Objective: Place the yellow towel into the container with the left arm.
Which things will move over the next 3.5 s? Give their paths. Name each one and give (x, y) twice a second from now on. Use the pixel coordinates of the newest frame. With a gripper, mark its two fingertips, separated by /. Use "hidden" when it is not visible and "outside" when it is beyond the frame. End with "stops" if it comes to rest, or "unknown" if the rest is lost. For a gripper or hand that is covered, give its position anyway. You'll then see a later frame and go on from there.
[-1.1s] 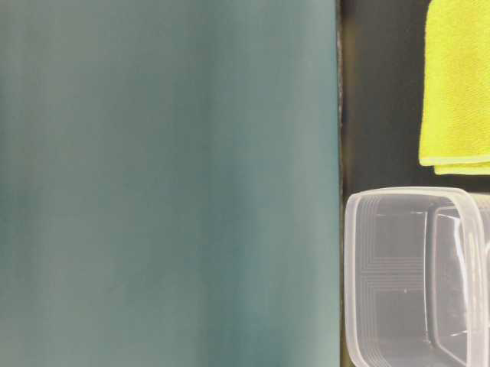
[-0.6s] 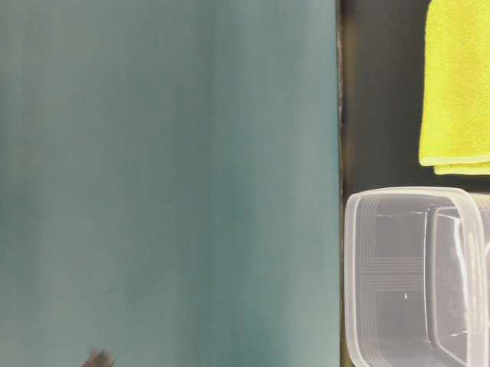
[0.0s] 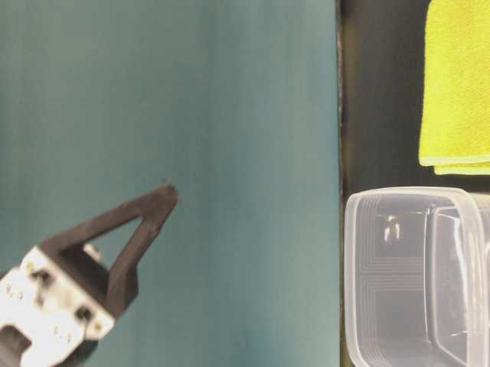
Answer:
yellow towel: (461, 84) (461, 84) (461, 84) (361, 113) (259, 142) (218, 191) (278, 272) (392, 278)
black robot gripper: (175, 190)/(168, 186) (297, 93)/(284, 109) (483, 54)/(466, 59) (368, 103)/(354, 105) (249, 153)/(238, 153) (198, 214)/(187, 212) (261, 293)/(249, 289) (279, 304)/(264, 291)

